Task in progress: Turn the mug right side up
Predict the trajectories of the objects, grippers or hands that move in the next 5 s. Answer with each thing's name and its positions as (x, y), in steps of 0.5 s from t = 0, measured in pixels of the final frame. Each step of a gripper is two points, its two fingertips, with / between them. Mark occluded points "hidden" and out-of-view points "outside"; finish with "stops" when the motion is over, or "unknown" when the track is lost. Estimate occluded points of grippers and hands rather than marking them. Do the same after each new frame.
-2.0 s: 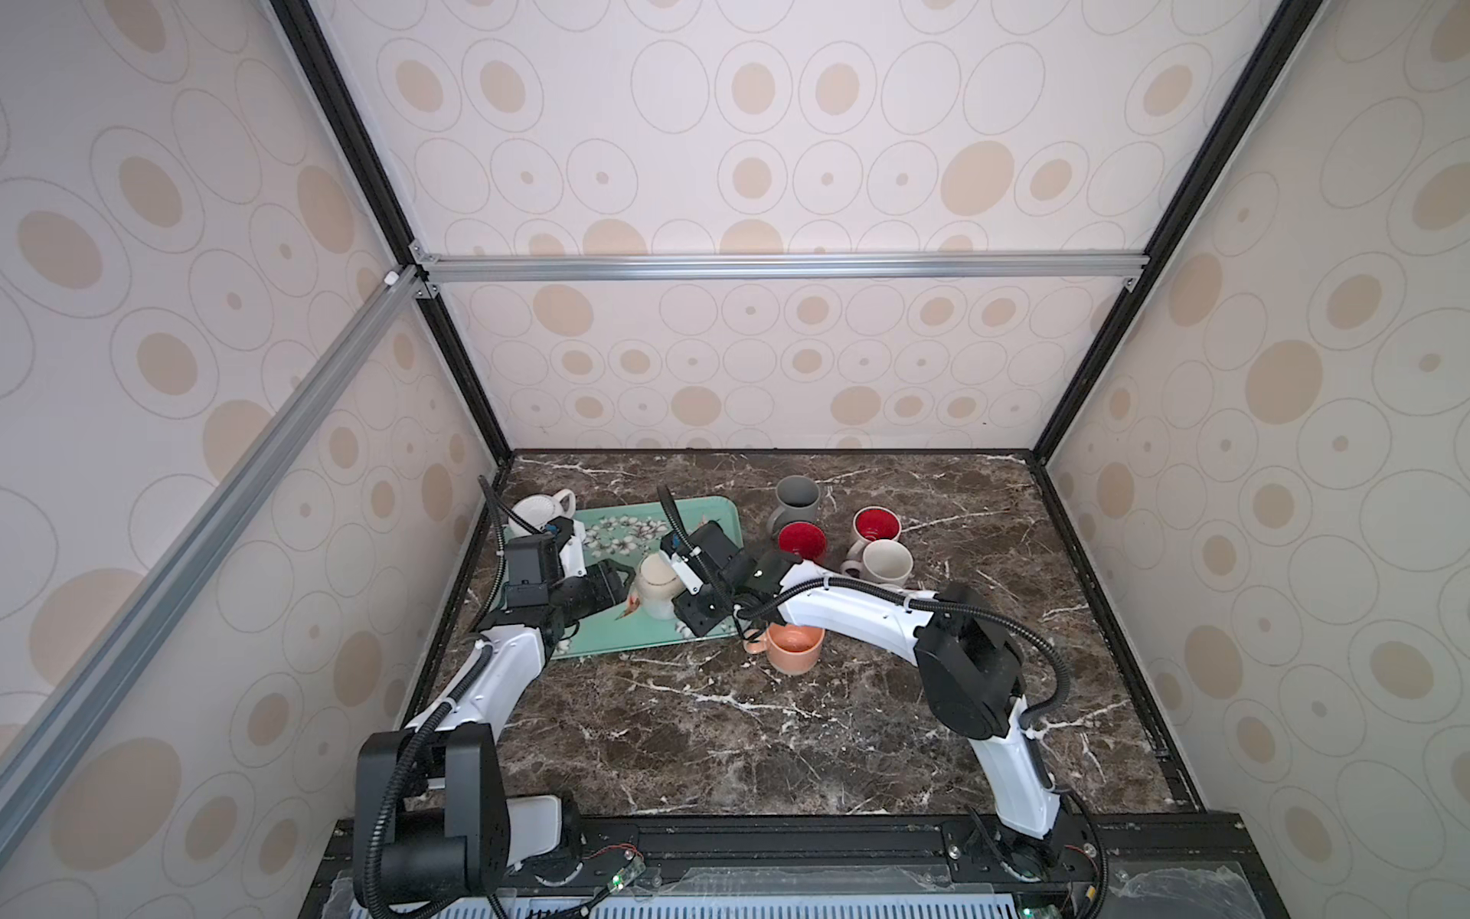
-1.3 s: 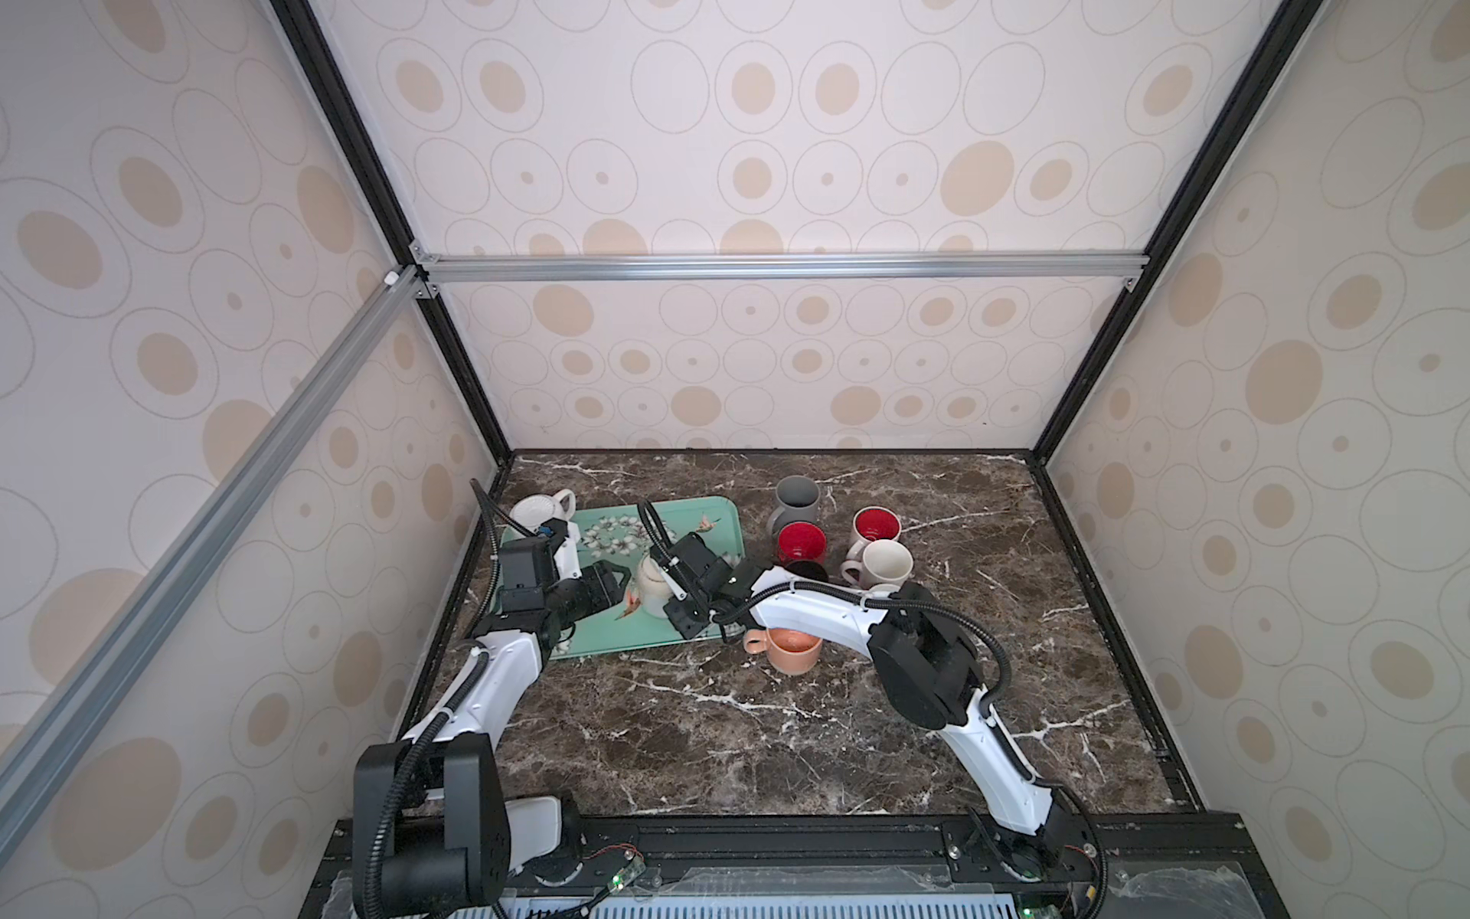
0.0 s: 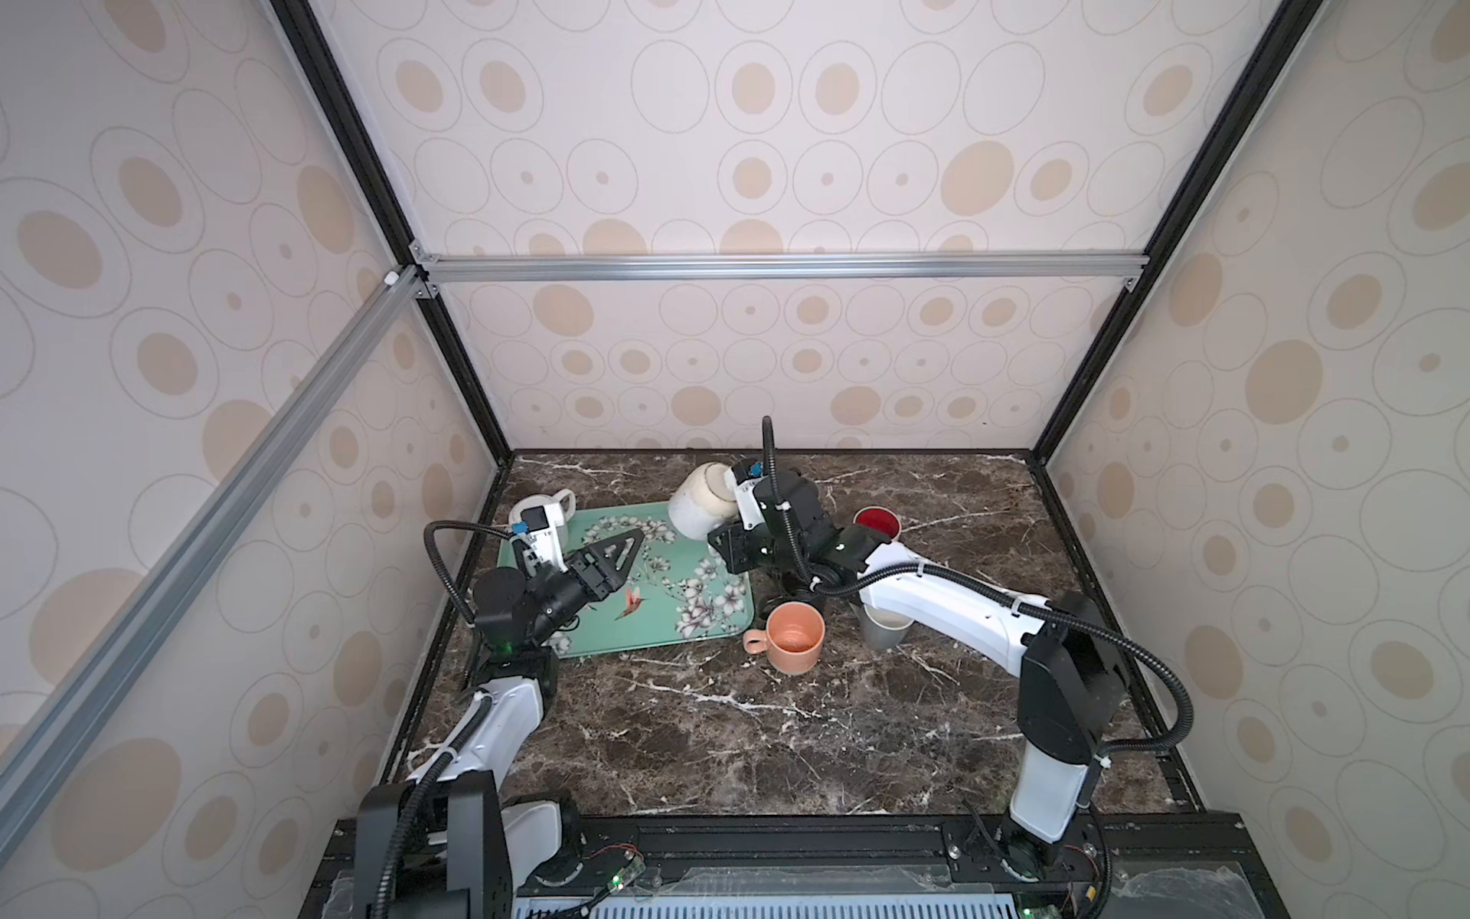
cream and white mug: (703, 503) (698, 502) (696, 498) (693, 502) (724, 500) (805, 523) (895, 630) (875, 660) stops
left gripper: (629, 558)/(643, 531) (656, 550)/(670, 524) (673, 534)/(684, 515) (682, 516)/(686, 503) (725, 509)/(719, 499) (805, 539)/(802, 528) (881, 659)/(892, 643) (868, 688)/(874, 672) (864, 691)/(871, 675) (862, 683)/(876, 670) (865, 661)/(883, 655)
right gripper: (712, 542)/(717, 531) (703, 542)/(707, 532) (698, 539)/(703, 529) (696, 539)/(701, 530) (760, 531)/(762, 519) (887, 532)/(885, 513) (955, 567)/(955, 546) stops

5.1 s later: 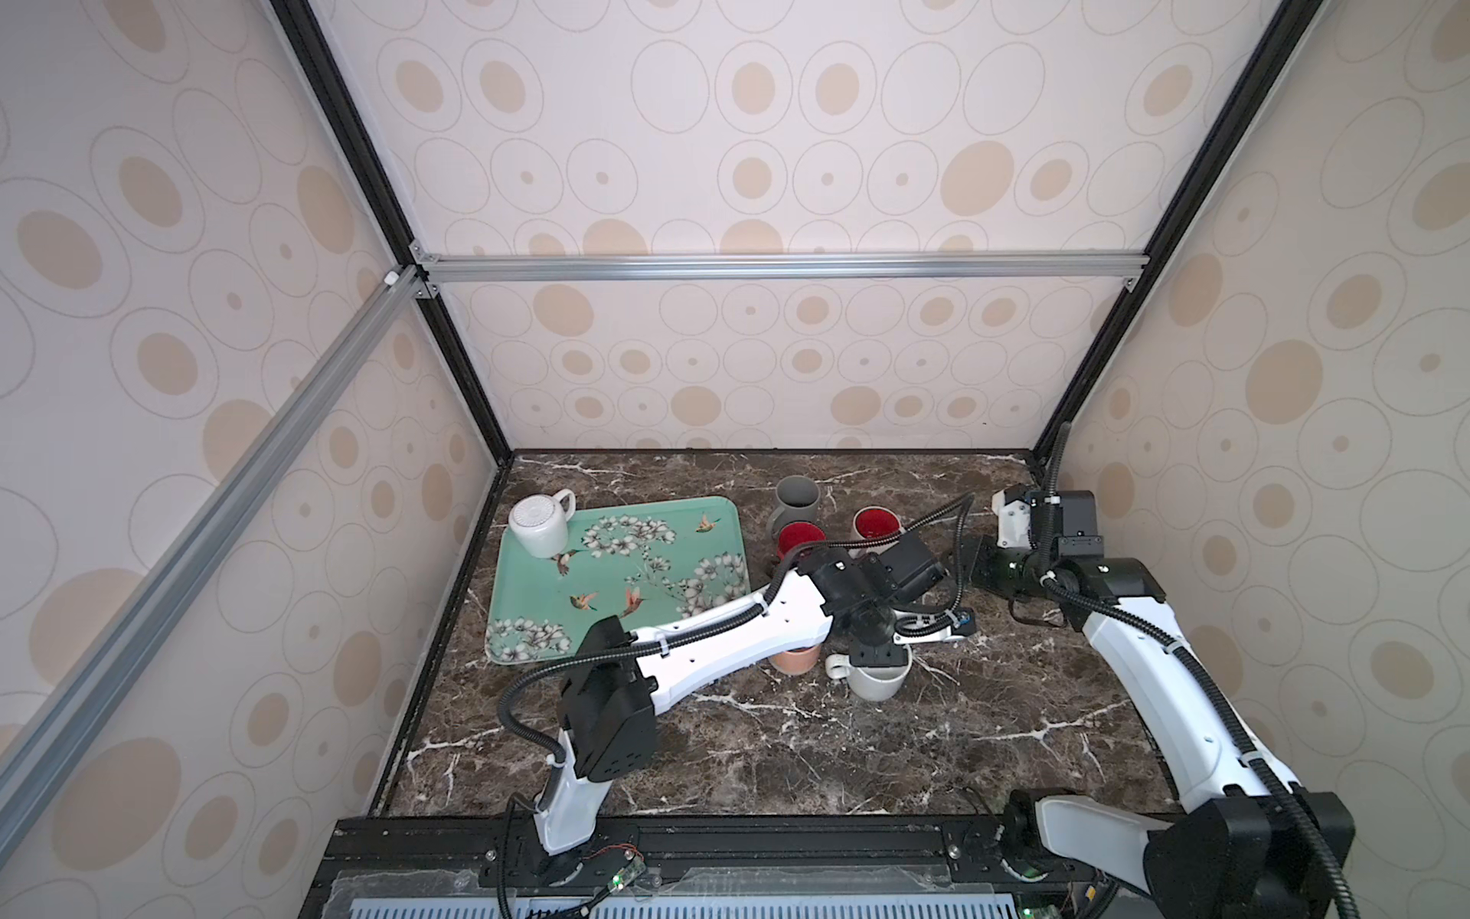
white mug: (540, 524) (540, 524) (540, 524) (540, 524) (543, 525) (565, 538) (639, 559) (668, 567) (671, 572) (673, 579) (668, 590)
left gripper: (866, 657)/(884, 652) (768, 575)/(785, 564) (655, 518)/(659, 499) (584, 491)/(582, 469) (560, 489)/(559, 469) (572, 505)/(565, 489) (652, 526)/(647, 510) (670, 527)/(667, 511) (654, 555)/(656, 538) (641, 611)/(650, 593) (643, 595)/(657, 574)
right gripper: (955, 574)/(955, 556) (873, 561)/(875, 543) (777, 564)/(781, 546) (718, 572)/(723, 554) (698, 578)/(703, 562) (696, 574)/(701, 558) (699, 573)/(704, 557) (703, 556)/(706, 540) (699, 546)/(702, 530) (701, 563)/(705, 547) (696, 595)/(701, 579)

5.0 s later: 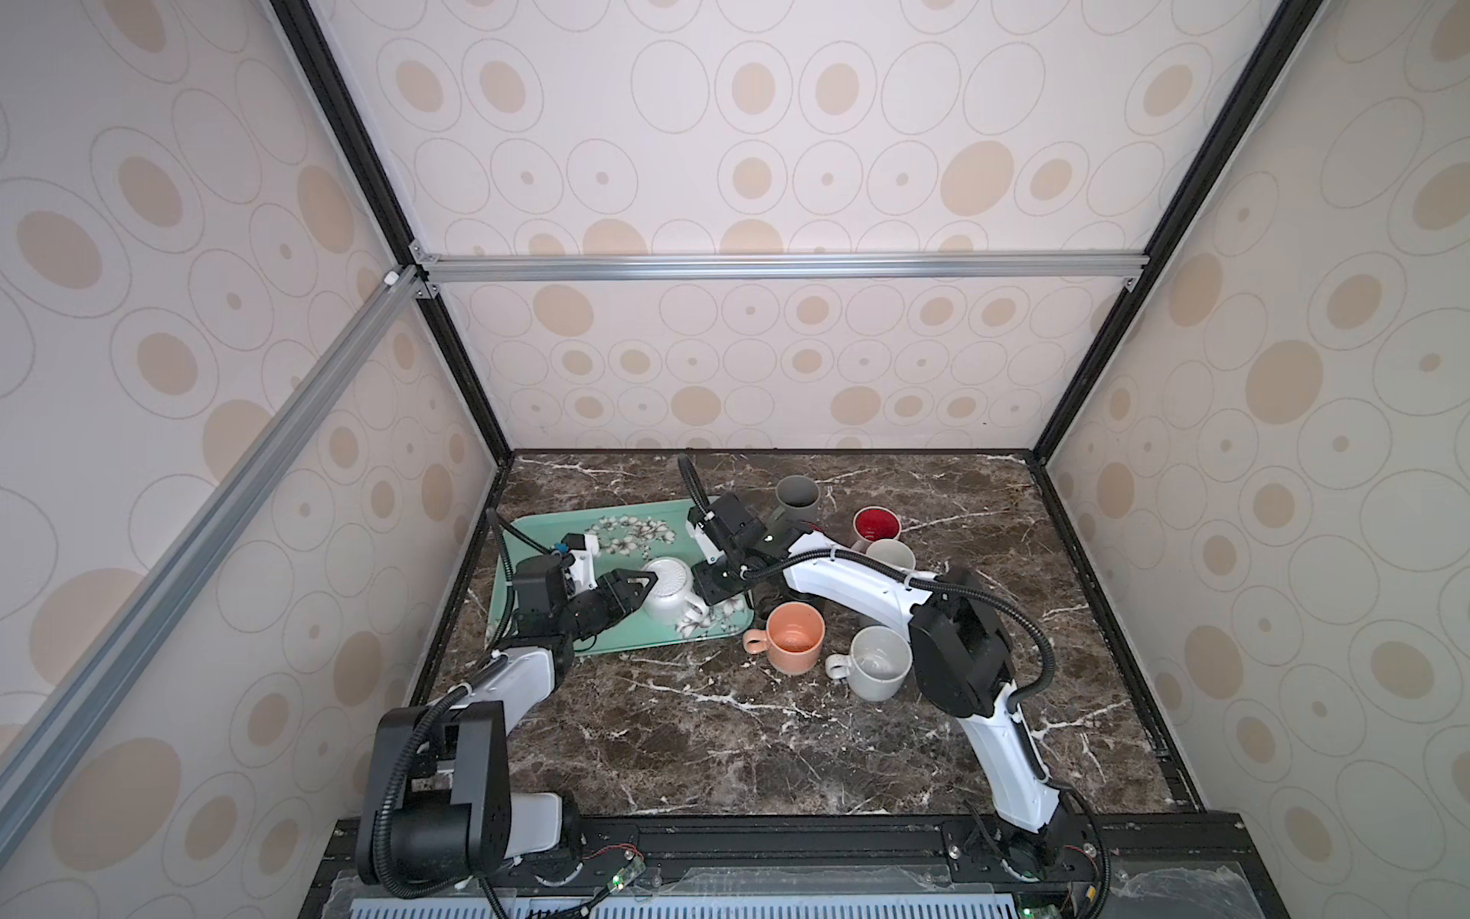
white mug: (668, 590) (673, 588) (668, 588) (666, 588) (666, 588) (667, 582) (671, 553) (675, 521) (670, 512) stops
left gripper: (643, 595)/(657, 574) (643, 577)/(657, 561) (632, 577)/(644, 558) (625, 582)/(634, 561) (625, 585)/(635, 565) (628, 594)/(638, 573) (636, 597)/(646, 574) (648, 584)/(653, 561) (651, 563)/(652, 541) (639, 542)/(641, 521) (638, 521)/(641, 503)
right gripper: (696, 595)/(701, 579) (698, 600)/(701, 584) (679, 607)/(684, 591) (663, 615)/(670, 600) (661, 613)/(668, 599) (666, 608)/(672, 594) (678, 586)/(683, 573) (682, 555)/(687, 544) (677, 545)/(682, 535) stops

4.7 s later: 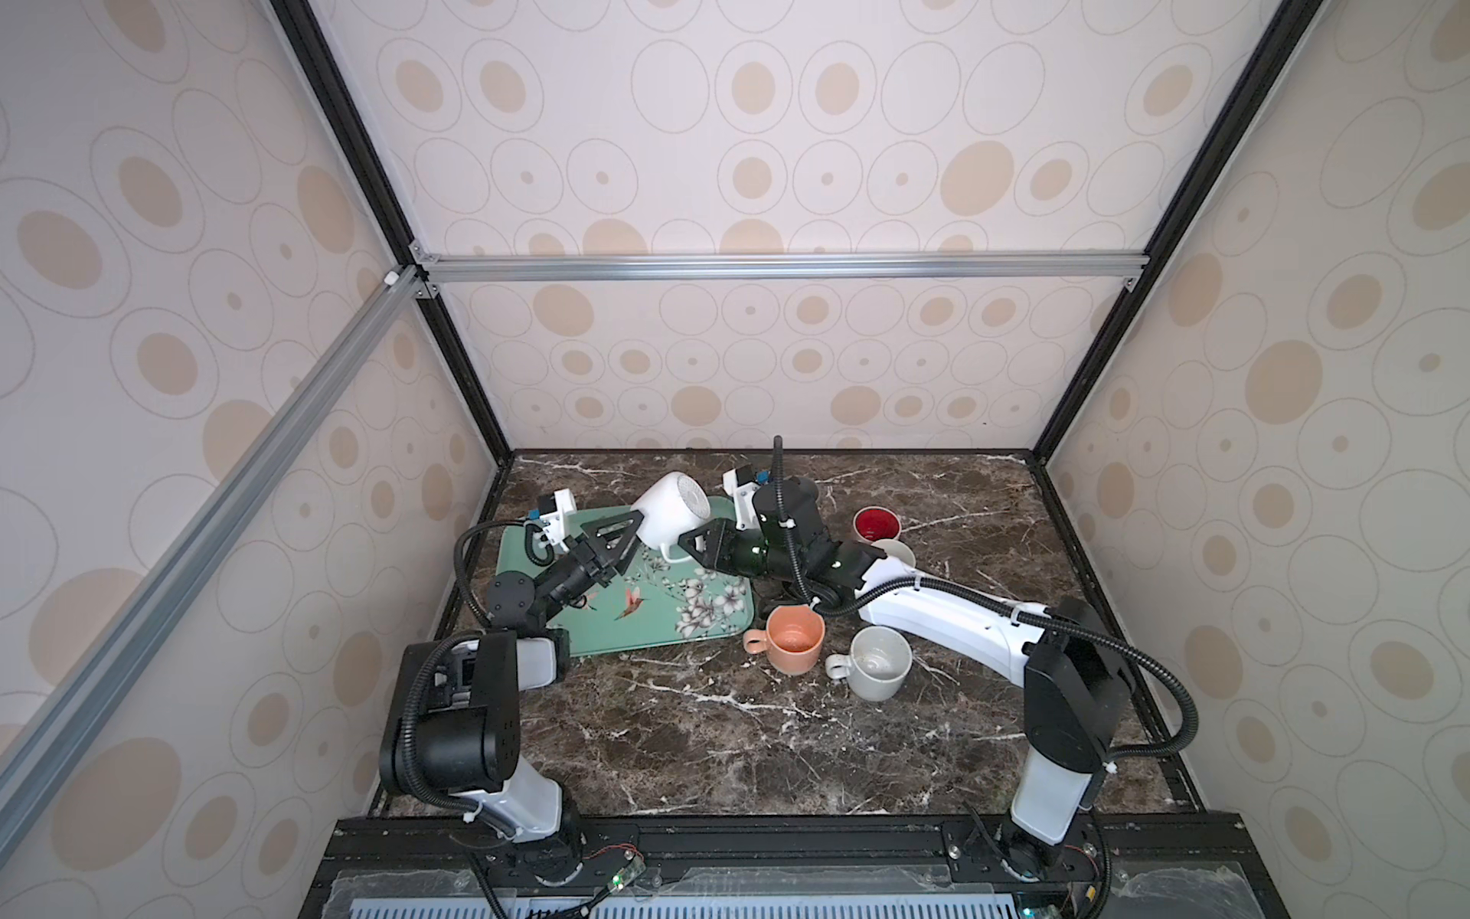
white mug: (671, 512) (663, 505) (659, 500) (685, 522) (756, 604) (813, 687) (800, 700) stops
left gripper: (636, 533)/(641, 512) (639, 515)/(641, 499) (644, 500)/(643, 489) (675, 530)/(672, 520) (740, 630)/(746, 617) (792, 728)/(808, 712) (795, 737)/(808, 723) (786, 703)/(802, 692) (777, 666)/(795, 657) (693, 633)/(697, 609) (614, 611)/(603, 574)
right gripper: (678, 545)/(682, 535) (675, 540)/(680, 529) (685, 532)/(689, 520) (771, 521)/(774, 504) (859, 564)/(862, 543) (937, 604)/(942, 579) (963, 624)/(970, 598) (964, 625)/(970, 601) (962, 625)/(969, 602) (954, 625)/(961, 603) (945, 623)/(952, 603)

